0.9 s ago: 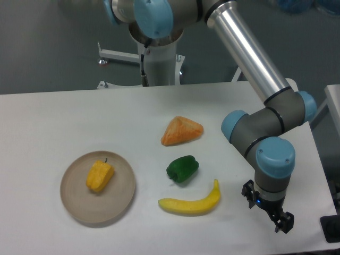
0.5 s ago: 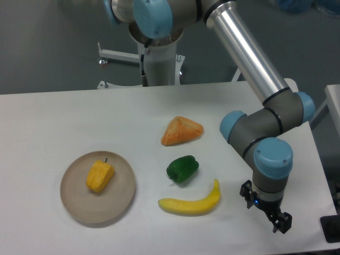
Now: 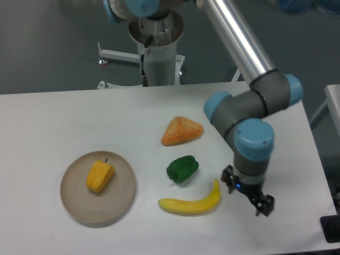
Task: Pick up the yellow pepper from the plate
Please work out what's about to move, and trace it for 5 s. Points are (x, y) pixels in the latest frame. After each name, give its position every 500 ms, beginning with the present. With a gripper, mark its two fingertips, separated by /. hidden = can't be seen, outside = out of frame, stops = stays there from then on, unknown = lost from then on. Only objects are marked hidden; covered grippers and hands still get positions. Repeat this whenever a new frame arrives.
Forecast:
yellow pepper: (100, 176) (100, 176) (100, 176) (100, 176) (100, 176) (100, 176) (99, 177) (99, 177) (122, 182) (200, 176) (232, 169)
gripper: (259, 212)/(233, 191) (203, 185)/(175, 171) (142, 166)/(115, 154) (114, 171)/(88, 160) (113, 172)/(87, 160) (112, 175)/(87, 164) (110, 176)/(93, 168) (108, 175)/(94, 168) (128, 180)/(114, 172) (212, 176)/(196, 166) (249, 170)/(233, 159)

